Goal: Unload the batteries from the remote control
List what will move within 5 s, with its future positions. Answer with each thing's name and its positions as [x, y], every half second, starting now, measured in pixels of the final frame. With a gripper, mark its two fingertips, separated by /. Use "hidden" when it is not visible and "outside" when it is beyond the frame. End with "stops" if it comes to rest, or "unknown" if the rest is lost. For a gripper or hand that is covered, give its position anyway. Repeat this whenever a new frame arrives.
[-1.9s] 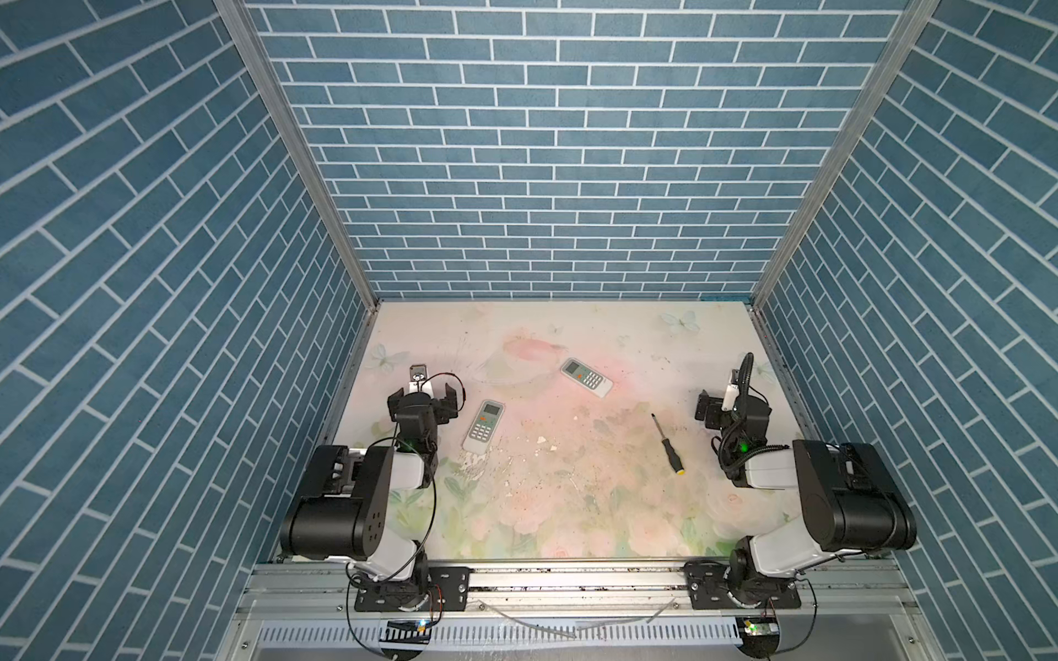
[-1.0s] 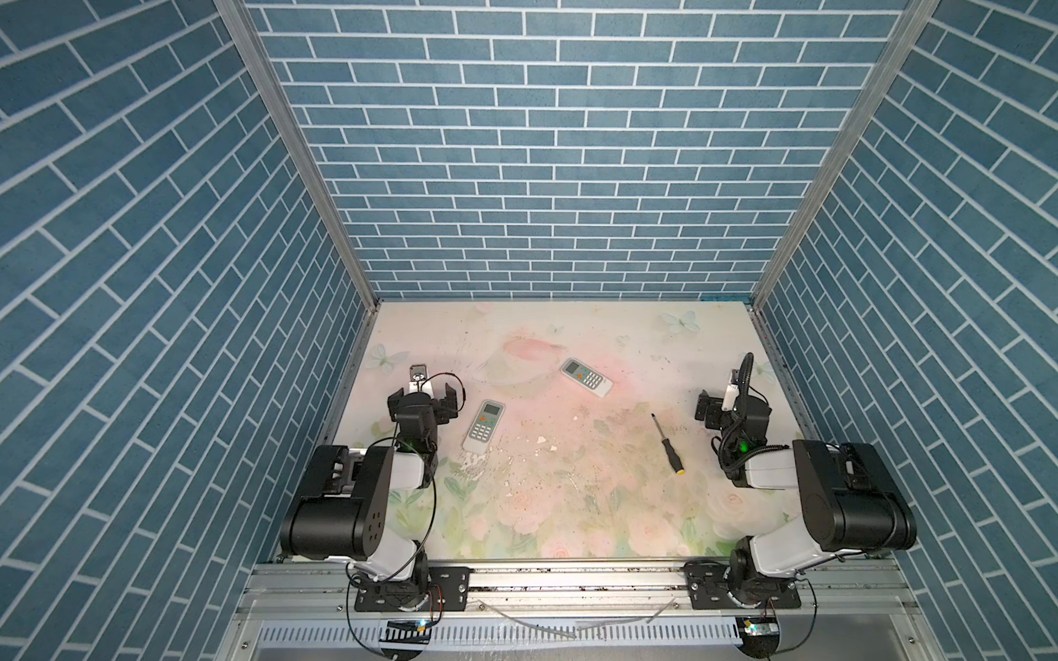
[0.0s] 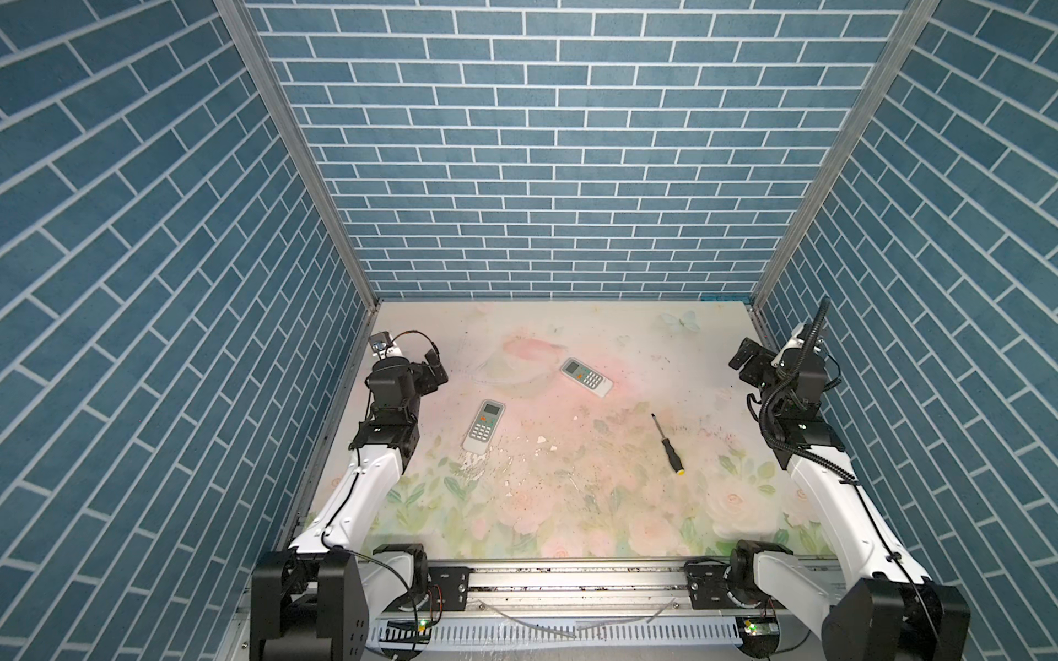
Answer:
robot's left gripper: [392, 367]/[433, 352] [419, 390]/[459, 376] [431, 405]/[471, 392] [433, 406]/[473, 392] [435, 407]/[475, 393] [444, 403]/[482, 389] [484, 379]/[512, 366] [533, 374]/[555, 362] [551, 362]/[563, 354] [557, 360]/[562, 357] [560, 356]/[563, 354]
robot's right gripper: [744, 341]/[785, 362] [641, 379]/[678, 379] [594, 383]/[622, 370] [586, 389]/[611, 374] [586, 393]/[609, 380] [586, 392]/[602, 382] [587, 397]/[603, 386] [580, 399]/[594, 387] stops

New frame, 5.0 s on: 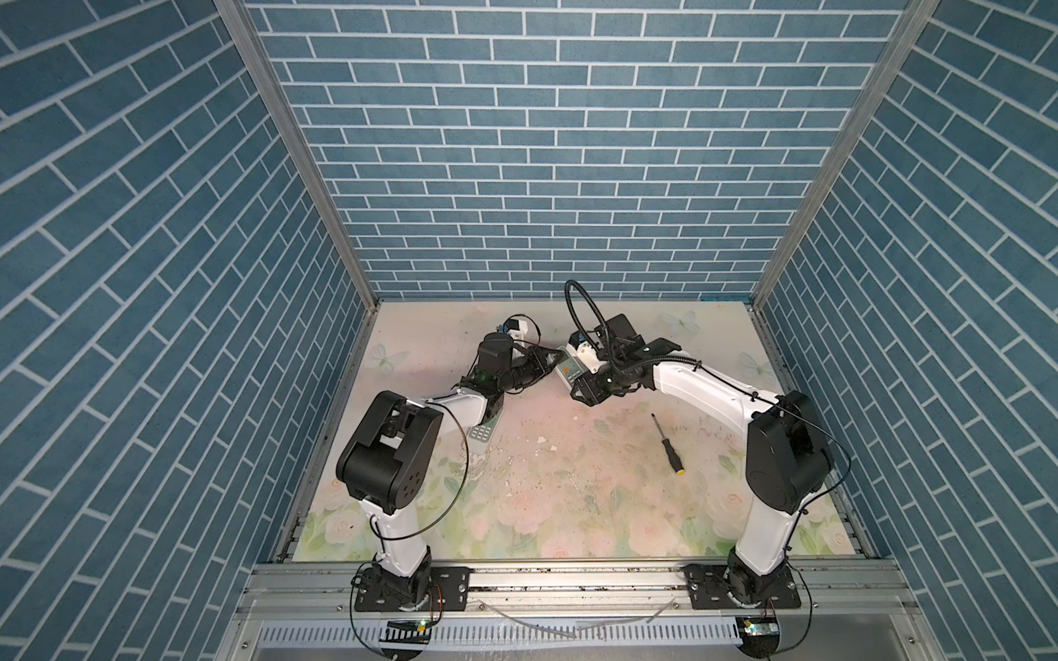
white remote control: [572, 373] [571, 375] [568, 353] [567, 336] [572, 331] [573, 329] [571, 330] [570, 340] [576, 356] [574, 368] [559, 373]
robot's left gripper: [559, 356]/[562, 354] [558, 357]/[562, 355] [550, 334]/[553, 332] [548, 317]/[550, 315] [555, 315]/[556, 312] [555, 312]/[557, 309] [553, 314]/[557, 307] [539, 323]/[549, 310] [518, 343]/[533, 325] [533, 376]/[550, 353] [548, 381]/[564, 360]
robot's right gripper: [572, 396]/[587, 385] [568, 378]/[593, 363] [604, 357]/[626, 359] [590, 338]/[596, 345] [581, 337]/[584, 340] [581, 335]/[582, 338] [578, 336]/[579, 337] [578, 337]/[579, 338] [586, 351]/[590, 349] [581, 378]/[585, 373] [574, 385]/[577, 379]

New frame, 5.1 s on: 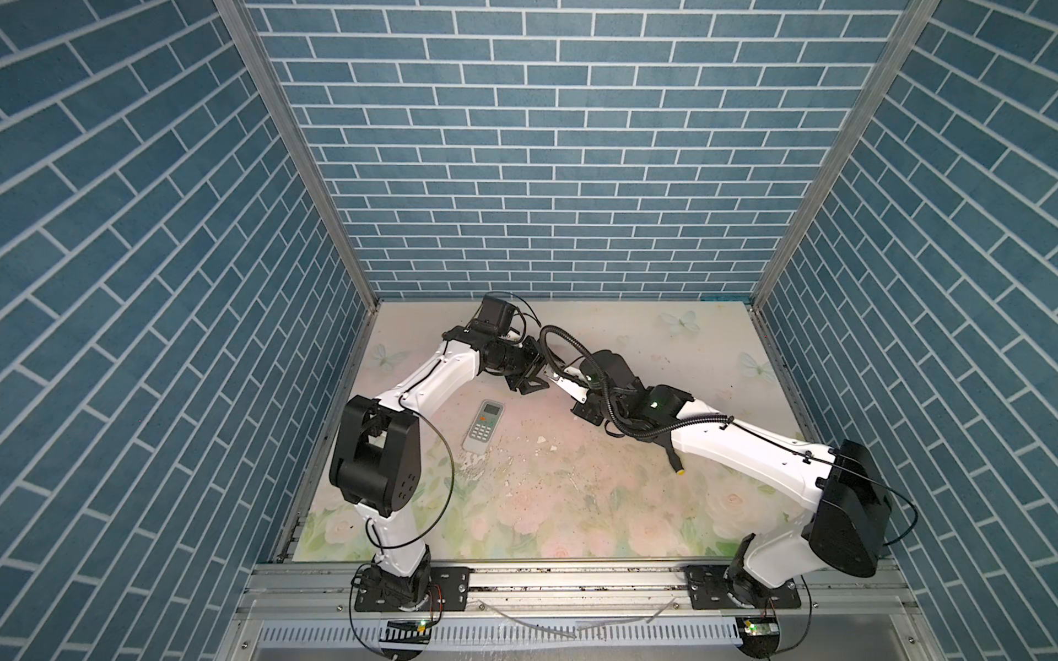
white remote control: [557, 373] [550, 373] [549, 373] [549, 370] [550, 364] [554, 359] [559, 348] [564, 338] [569, 327] stops
robot's left gripper: [550, 383]/[564, 364] [559, 379]/[568, 366] [562, 377]/[566, 369] [563, 370]/[567, 364] [567, 357]/[570, 352] [569, 350]/[572, 345] [570, 347]/[573, 342] [568, 334]/[570, 329] [564, 313]/[565, 309] stops
robot's right gripper: [574, 386]/[577, 381] [565, 384]/[568, 379] [566, 384]/[569, 378] [566, 382]/[569, 375] [561, 384]/[572, 363] [559, 384]/[575, 354] [556, 381]/[578, 345] [568, 380]/[597, 344] [598, 340]/[627, 337] [596, 331]/[611, 341] [583, 336]/[595, 346]

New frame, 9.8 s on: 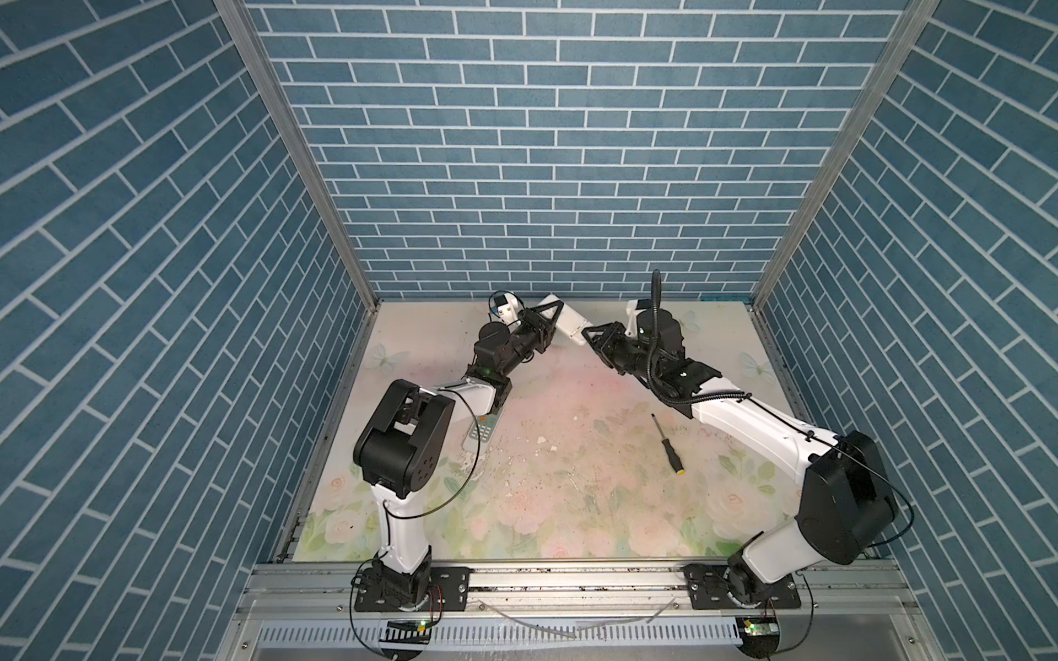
white remote control: [567, 321] [567, 319] [567, 319] [565, 321] [562, 326] [562, 331] [563, 347] [565, 376] [568, 405] [571, 429] [576, 450]
small white battery cover: [582, 335] [582, 334] [582, 334] [581, 337] [588, 374] [614, 430] [635, 441] stops
robot's left gripper: [560, 306]/[560, 302] [560, 305]/[560, 302] [559, 305]/[559, 301] [559, 305]/[559, 302] [558, 313]/[558, 310] [557, 317]/[557, 314] [555, 326]/[555, 323] [554, 343]/[555, 340] [560, 383]/[562, 380] [570, 424]/[573, 421] [570, 441]/[573, 438]
robot's right gripper: [582, 331]/[587, 337] [583, 331]/[587, 336] [583, 331]/[586, 336] [583, 332]/[587, 337] [583, 328]/[586, 332] [582, 330]/[585, 334] [582, 336]/[585, 339] [588, 343]/[592, 347] [623, 362]/[629, 365] [636, 368]/[642, 372] [643, 372]/[649, 375]

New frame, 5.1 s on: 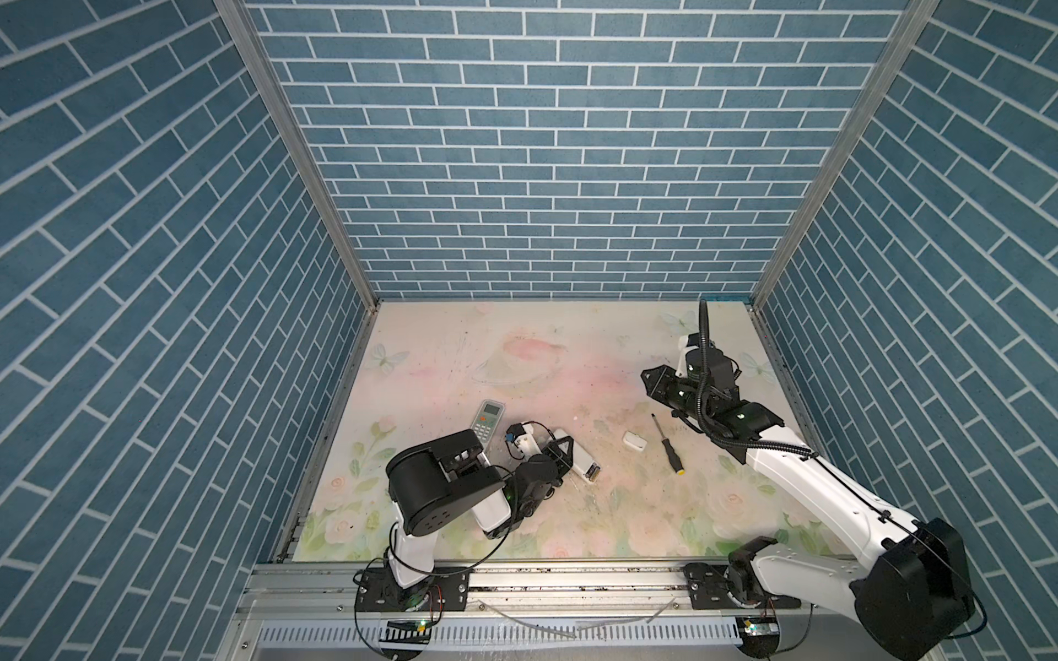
robot's left gripper: [568, 443]/[571, 440] [554, 454]/[562, 446] [547, 461]/[559, 451] [541, 470]/[558, 457] [527, 476]/[545, 464] [525, 428]/[532, 425] [562, 432]/[563, 431] [556, 440]/[557, 440] [552, 443]/[553, 443] [545, 450]/[546, 450] [540, 435]/[549, 434]
robot's right gripper: [643, 373]/[650, 376] [644, 375]/[650, 378] [644, 376]/[650, 379] [644, 376]/[650, 379] [644, 382]/[651, 385] [649, 416]/[655, 418] [653, 433]/[659, 434] [654, 434]/[660, 434] [657, 431]/[663, 431] [662, 428]/[675, 430] [663, 443]/[685, 445]

